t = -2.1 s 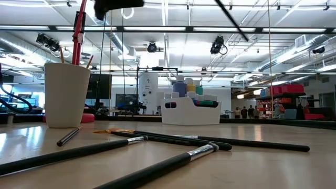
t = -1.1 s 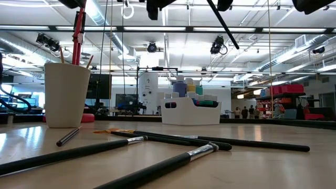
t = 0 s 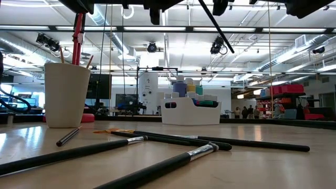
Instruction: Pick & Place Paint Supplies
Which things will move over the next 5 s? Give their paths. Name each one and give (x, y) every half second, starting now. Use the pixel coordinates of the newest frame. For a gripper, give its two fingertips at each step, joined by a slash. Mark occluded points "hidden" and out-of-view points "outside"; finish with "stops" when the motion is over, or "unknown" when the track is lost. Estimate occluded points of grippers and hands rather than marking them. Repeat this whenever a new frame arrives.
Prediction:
black paintbrush with small tan tip: (208, 12) (185, 46) (121, 19) (93, 27) (74, 44) (60, 60) (65, 71) (69, 83) stops
black brush with silver ferrule: (240, 143) (240, 143) (240, 143) (240, 143) (240, 143) (240, 143) (243, 143) (245, 144) stops
robot's left gripper: outside (182, 17)/(183, 16) outside outside (71, 11)/(71, 10) (70, 36)/(69, 33) (85, 12)/(83, 7) outside stops
robot's right gripper: outside (183, 8)/(184, 15) (194, 20)/(192, 33) (198, 35)/(194, 47) (195, 29)/(192, 42) (199, 45)/(194, 57) (174, 95)/(171, 102) (169, 133)/(171, 132) (164, 127)/(166, 128) (166, 134)/(168, 135) (167, 144)/(167, 141)

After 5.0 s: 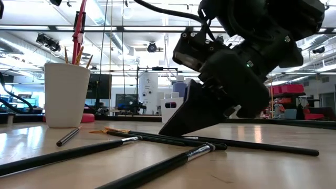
black brush with silver ferrule: (248, 144) (258, 143) hidden hidden hidden hidden (191, 6) (139, 20) (82, 33) (66, 60) hidden
robot's left gripper: outside outside outside outside outside outside outside outside (95, 3)/(95, 2) (78, 46)/(77, 45) (81, 51)/(80, 49)
robot's right gripper: (167, 144)/(167, 141) (174, 134)/(173, 134) outside outside outside outside outside outside outside outside (166, 15)/(166, 23)

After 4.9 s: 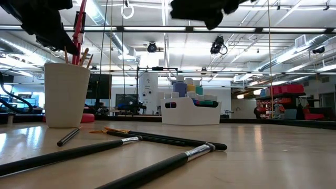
paintbrush with wide orange bristles: (165, 138) (165, 138) (167, 138) (168, 138) (172, 135) (178, 124) (183, 64) (225, 1) (222, 2) (217, 5) (216, 6)
thin paintbrush with pointed orange tip: (138, 137) (138, 137) (138, 137) (138, 137) (143, 136) (156, 134) stops
robot's left gripper: (79, 53)/(78, 52) (94, 28)/(94, 26) outside outside outside outside (122, 1)/outside outside outside outside outside
robot's right gripper: (173, 5)/(172, 14) (138, 61)/(144, 69) (108, 98)/(119, 100) (106, 127)/(117, 126) (118, 136)/(124, 134) (125, 126)/(125, 126) (134, 43)/(134, 43) outside outside outside outside

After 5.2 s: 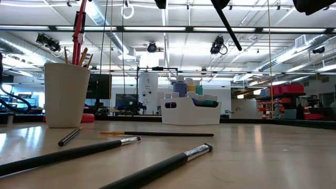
paintbrush with wide orange bristles: (216, 6) (195, 40) (133, 23) (94, 25) (71, 40) (71, 55) (71, 71) (71, 81) stops
robot's left gripper: outside (193, 5)/(194, 5) outside outside (81, 9)/(81, 9) (80, 46)/(80, 45) (79, 54)/(79, 53) (99, 15)/(98, 11) outside stops
robot's right gripper: outside outside outside outside outside outside outside outside/(175, 12) (122, 56)/(129, 66) (110, 122)/(118, 121) (115, 136)/(119, 133)

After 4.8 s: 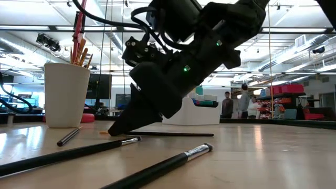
paintbrush with wide orange bristles: (71, 81) (71, 81) (71, 81) (71, 81) (71, 81) (71, 81) (71, 81) (71, 81) (71, 81) (66, 80) (60, 78)
thin paintbrush with pointed orange tip: (157, 134) (160, 133) (184, 58) (207, 20) (209, 7) (207, 9) (207, 9) (207, 9) (139, 8) (87, 15) (71, 35)
robot's left gripper: outside outside outside outside outside (192, 4)/outside outside outside outside outside (81, 24)/(81, 23)
robot's right gripper: (114, 136)/(121, 132) (120, 134)/(121, 133) (144, 50)/(144, 51) outside outside outside outside outside outside outside outside

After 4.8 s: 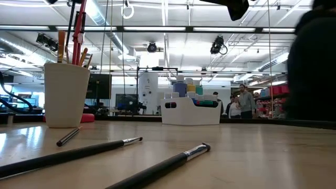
thin paintbrush with pointed orange tip: (70, 26) (72, 48) (74, 70) (74, 84) (74, 88) stops
black brush with silver ferrule: (152, 172) (152, 172) (152, 172) (152, 172) (152, 172) (152, 172) (152, 172) (146, 171) (127, 147) (163, 34) (181, 9)
robot's left gripper: (83, 1)/(82, 1) (76, 52)/(76, 51) (76, 56)/(76, 54) (103, 4)/(103, 1) outside outside outside outside outside outside outside
robot's right gripper: outside outside outside outside outside (212, 27)/(191, 41) (213, 99)/(188, 104) (215, 149)/(192, 146) (209, 151)/(207, 151) (217, 71)/(217, 71) (220, 25)/(220, 25)

